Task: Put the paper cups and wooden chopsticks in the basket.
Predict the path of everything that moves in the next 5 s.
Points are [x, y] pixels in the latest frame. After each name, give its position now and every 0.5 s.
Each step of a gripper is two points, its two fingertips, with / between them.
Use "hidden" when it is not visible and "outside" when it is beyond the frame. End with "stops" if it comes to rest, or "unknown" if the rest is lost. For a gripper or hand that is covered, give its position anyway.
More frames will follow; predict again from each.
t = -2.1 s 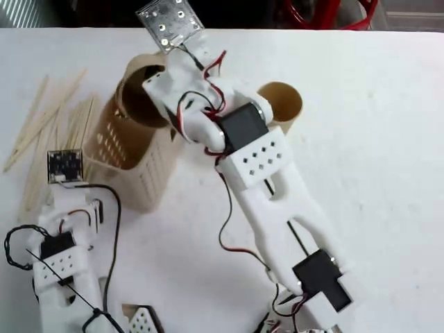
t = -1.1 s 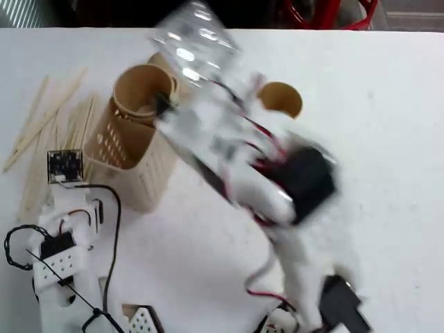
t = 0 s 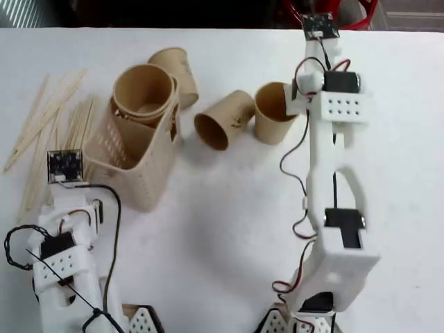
brown paper cup: [277, 112] [277, 112] [282, 117] [264, 106] [191, 100] [149, 95] [156, 93] [151, 85] [155, 87] [146, 90] [143, 90]
left gripper: [76, 198]/[85, 198] [76, 198]/[85, 198] [76, 198]/[85, 198] [76, 198]/[85, 198] [76, 198]/[85, 198] [76, 198]/[85, 198] [77, 198]/[85, 198] [81, 198]/[89, 198] [70, 201]/[78, 200] stops
right gripper: [289, 103]/[309, 100] [284, 105]/[299, 101] [291, 108]/[298, 103] [281, 98]/[291, 92] [209, 88]/[217, 82] [166, 83]/[173, 77] [167, 84]/[175, 78] [161, 72]/[169, 66] [163, 73]/[171, 68] [158, 75]/[181, 68] [216, 111]/[243, 96]

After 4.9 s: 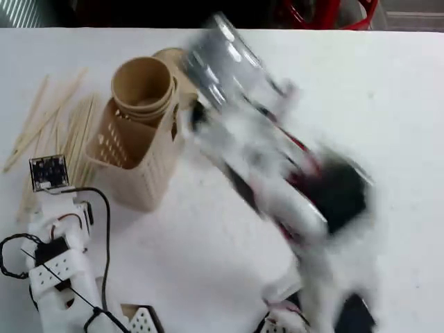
brown paper cup: hidden [225, 120] [225, 120] [225, 120] [225, 120] [225, 120] [227, 123] [246, 128] [228, 126] [156, 104] [146, 78]
right gripper: [196, 109]/[222, 94] [297, 119]/[325, 108] [265, 129]/[300, 111] [230, 141]/[261, 109] [215, 140]/[250, 104] [216, 136]/[252, 109] [226, 137]/[249, 124] [255, 129]/[264, 123] [249, 108]/[259, 99] [177, 75]/[182, 66] [164, 56]/[173, 49]

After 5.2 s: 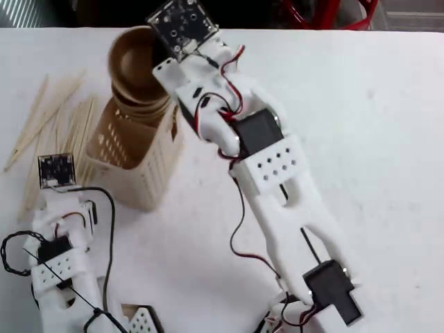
brown paper cup: [144, 96] [141, 93] [139, 91] [142, 93] [144, 95] [147, 96] [149, 97] [150, 97] [151, 98] [158, 96] [176, 92]
brown paper cup: [143, 89] [140, 87] [138, 85] [140, 88] [143, 90] [146, 92] [149, 92] [150, 93] [151, 94] [158, 92] [177, 88]
brown paper cup: [142, 67] [140, 72] [139, 77] [141, 82] [143, 86] [146, 87] [149, 88] [150, 89] [151, 89] [159, 88] [178, 84]
brown paper cup: [145, 103] [142, 100] [141, 98] [143, 100] [145, 102] [147, 103] [150, 103] [150, 104] [151, 104] [158, 102] [176, 99]
beige plastic basket: [137, 146] [135, 144] [134, 143] [135, 144] [137, 145] [138, 145] [140, 145] [140, 145] [140, 146] [145, 144] [157, 141]
right gripper: [159, 49]/[169, 42] [157, 59]/[169, 51] [156, 68]/[170, 61] [156, 77]/[172, 68] [157, 86]/[174, 76] [161, 84]/[180, 74] [163, 86]/[186, 76] [155, 120]/[181, 109] [149, 136]/[175, 127] [159, 129]/[179, 122] [186, 125]/[197, 121]

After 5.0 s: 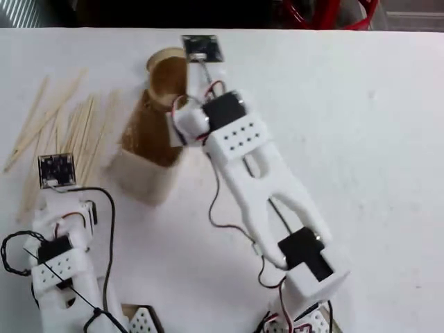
brown paper cup: [176, 92] [220, 92] [233, 93] stops
brown paper cup: [177, 88] [221, 87] [233, 89] stops
brown paper cup: [178, 84] [221, 83] [234, 85] stops
brown paper cup: [173, 78] [173, 78] [173, 78] [173, 78] [173, 78] [173, 78] [174, 80] [177, 94] [173, 123] stops
brown paper cup: [176, 99] [219, 98] [232, 99] stops
beige plastic basket: [157, 141] [218, 144] [230, 144] stops
left gripper: [71, 199]/[80, 198] [71, 199]/[80, 198] [71, 198]/[79, 197] [67, 181]/[76, 180] [75, 134]/[85, 135] [115, 77]/[128, 77] [145, 67]/[161, 63] [151, 75]/[166, 74] [142, 95]/[154, 98] [103, 85]/[116, 89] [105, 94]/[121, 99]
right gripper: [186, 125]/[197, 121] [242, 118]/[253, 115] [252, 124]/[263, 122] [251, 123]/[271, 118] [269, 161]/[290, 153] [295, 205]/[313, 198] [298, 223]/[313, 218] stops

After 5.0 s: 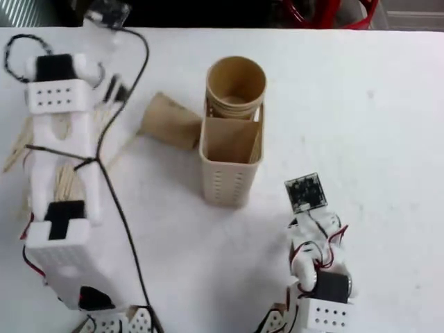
brown paper cup: [173, 123] [173, 123] [148, 116] [139, 113] [138, 112] [138, 112] [137, 112] [129, 116] [111, 133] [109, 139] [108, 139]
wooden chopstick: [131, 137] [131, 137] [132, 138] [132, 138] [132, 138] [132, 138] [132, 138] [137, 141] stops
left gripper: [105, 94]/[121, 99] [148, 105]/[165, 110] [96, 118]/[114, 125] [92, 114]/[110, 121] [115, 94]/[131, 98] [108, 93]/[124, 94] [102, 93]/[118, 91] [84, 109]/[102, 110] [39, 121]/[56, 126] [83, 104]/[101, 106] [128, 113]/[144, 119]

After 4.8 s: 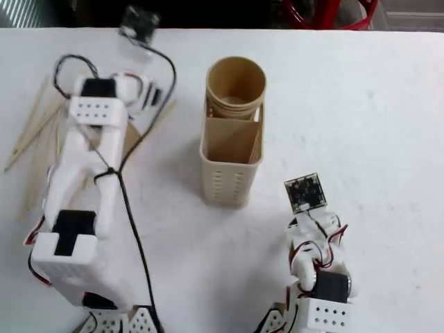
brown paper cup: [109, 139] [106, 140] [107, 146] [108, 146] [94, 165] [88, 175] [90, 176] [77, 189] [64, 201] [53, 211] [52, 210]
left gripper: [132, 103]/[150, 108] [121, 126]/[135, 136] [113, 123]/[131, 132] [117, 121]/[136, 123] [90, 136]/[107, 141] [82, 140]/[100, 145] [95, 138]/[114, 139] [70, 164]/[87, 165] [46, 189]/[59, 192] [27, 210]/[37, 213] [30, 208]/[41, 211]

